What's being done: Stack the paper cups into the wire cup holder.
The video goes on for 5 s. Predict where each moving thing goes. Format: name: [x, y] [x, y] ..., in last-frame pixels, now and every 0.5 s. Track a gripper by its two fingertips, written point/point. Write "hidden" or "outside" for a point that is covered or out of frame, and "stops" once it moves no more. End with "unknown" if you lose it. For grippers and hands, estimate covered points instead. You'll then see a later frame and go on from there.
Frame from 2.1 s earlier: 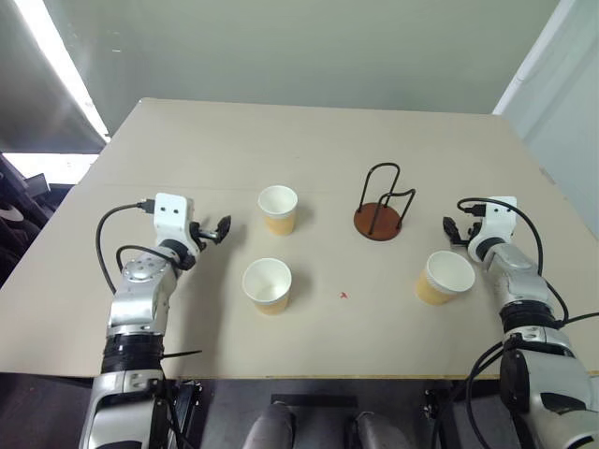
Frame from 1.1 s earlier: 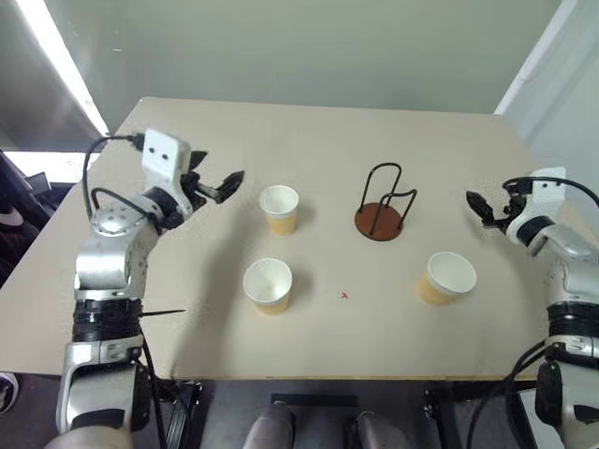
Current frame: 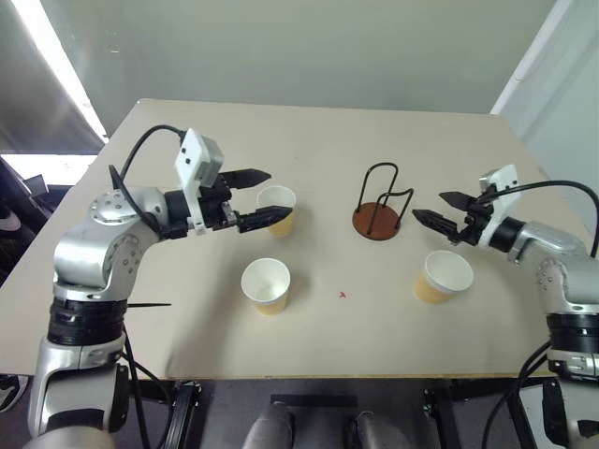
wire cup holder with wooden base: [382, 205] [382, 205] [382, 205] [373, 222] [362, 244] [358, 263] [359, 276] [359, 288] stops
left gripper: [293, 210]/[271, 176] [293, 210]/[271, 176] [292, 210]/[271, 177] [290, 224]/[273, 188] [287, 241]/[275, 202] [286, 256]/[278, 215] [286, 274]/[282, 229] [286, 292]/[286, 244] [280, 294]/[279, 245] [276, 291]/[273, 240] [268, 301]/[268, 247]
right gripper: [412, 210]/[439, 195] [402, 207]/[422, 194] [397, 201]/[409, 193] [392, 214]/[396, 209] [383, 231]/[385, 226] [378, 251]/[381, 239] [377, 269]/[382, 244] [376, 288]/[383, 248] [387, 279]/[397, 235] [400, 264]/[407, 216] [405, 260]/[410, 210]

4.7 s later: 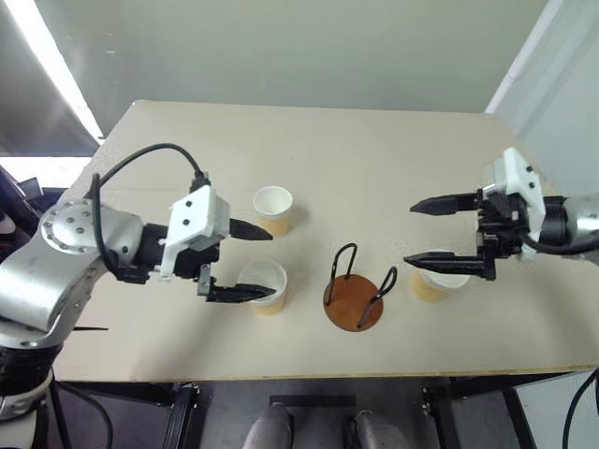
tan paper cup: [267, 286] [267, 286] [267, 286] [267, 286] [259, 287] [273, 256] [292, 223] [322, 208] [349, 221] [355, 239] [361, 265]
left gripper: [276, 291]/[273, 238] [263, 308]/[265, 254] [265, 312]/[269, 261] [263, 324]/[271, 272] [258, 311]/[261, 295] [276, 279]/[272, 264] [296, 245]/[283, 228] [323, 229]/[306, 206] [347, 241]/[335, 219] [352, 259]/[344, 239] [355, 280]/[359, 255]
right gripper: [403, 259]/[410, 210] [407, 260]/[411, 210] [409, 262]/[412, 210] [411, 265]/[413, 214] [412, 266]/[414, 215] [413, 267]/[415, 219] [412, 271]/[416, 225] [416, 271]/[424, 223] [431, 253]/[442, 200] [436, 246]/[449, 191] [441, 241]/[455, 186]

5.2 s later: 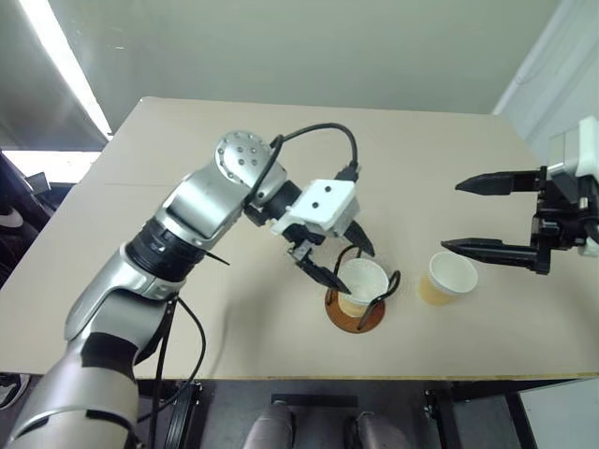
tan paper cup: [445, 277] [445, 277] [445, 277] [445, 277] [451, 277] [441, 222] [403, 241] [387, 257] [376, 269] [365, 280] [365, 280]
left gripper: [352, 293]/[374, 255] [335, 244]/[347, 193] [320, 235]/[324, 183] [318, 236]/[319, 184] [308, 241]/[310, 190] [293, 249]/[296, 199] [291, 251]/[294, 201] [290, 249]/[293, 200] [289, 246]/[292, 197] [288, 243]/[291, 195] [287, 227]/[290, 183]
right gripper: [441, 243]/[455, 188] [457, 277]/[470, 228] [457, 302]/[461, 254] [451, 307]/[449, 272] [448, 299]/[454, 284] [437, 246]/[452, 232] [404, 270]/[416, 253] [391, 282]/[395, 255] [383, 283]/[378, 241] [374, 285]/[360, 226] [372, 262]/[369, 201]

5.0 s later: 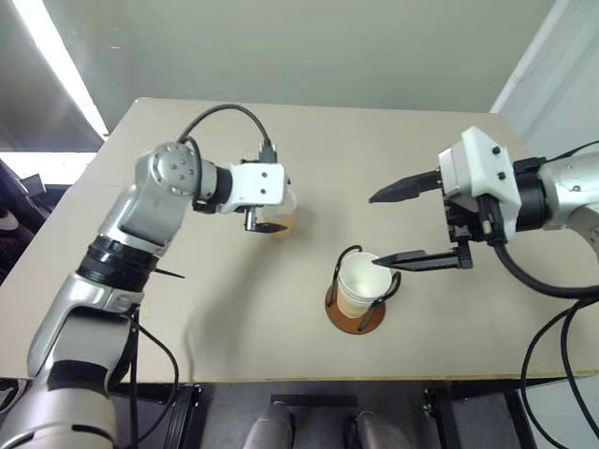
tan paper cup: [278, 210] [278, 210] [278, 210] [285, 202] [320, 176] [358, 177] [380, 214] [375, 235] [371, 247] [371, 252] [372, 258]
left gripper: [287, 227]/[290, 183] [282, 225]/[288, 188] [278, 230]/[284, 199] [283, 221]/[283, 209] [326, 203]/[314, 181] [363, 208]/[348, 178] [381, 243]/[368, 211] [375, 263]/[365, 232] [371, 273]/[363, 244] [371, 277]/[365, 249] [361, 265]/[353, 238]
right gripper: [372, 262]/[369, 201] [379, 261]/[376, 201] [379, 260]/[378, 200] [385, 256]/[385, 198] [403, 266]/[403, 211] [426, 266]/[428, 211] [463, 217]/[477, 159] [477, 204]/[493, 143] [478, 206]/[494, 145] [476, 228]/[485, 167] [466, 236]/[473, 180]

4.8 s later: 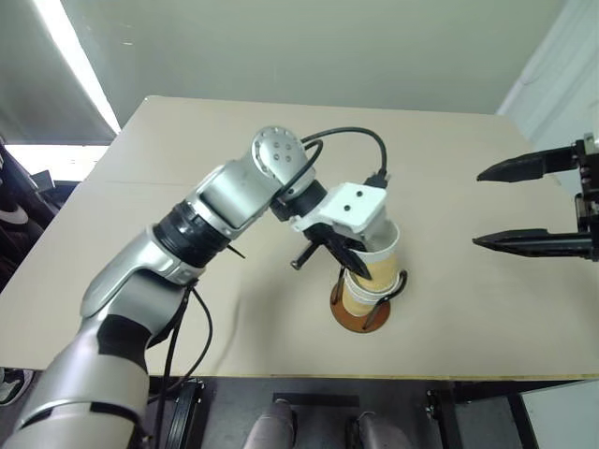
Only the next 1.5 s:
tan paper cup: [373, 255] [372, 262] [372, 268] [372, 272]
left gripper: [372, 279]/[367, 252] [344, 244]/[332, 218] [317, 210]/[297, 184] [288, 199]/[262, 178]
right gripper: [472, 240]/[476, 179] [457, 230]/[469, 182] [442, 220]/[461, 185] [431, 213]/[457, 193]

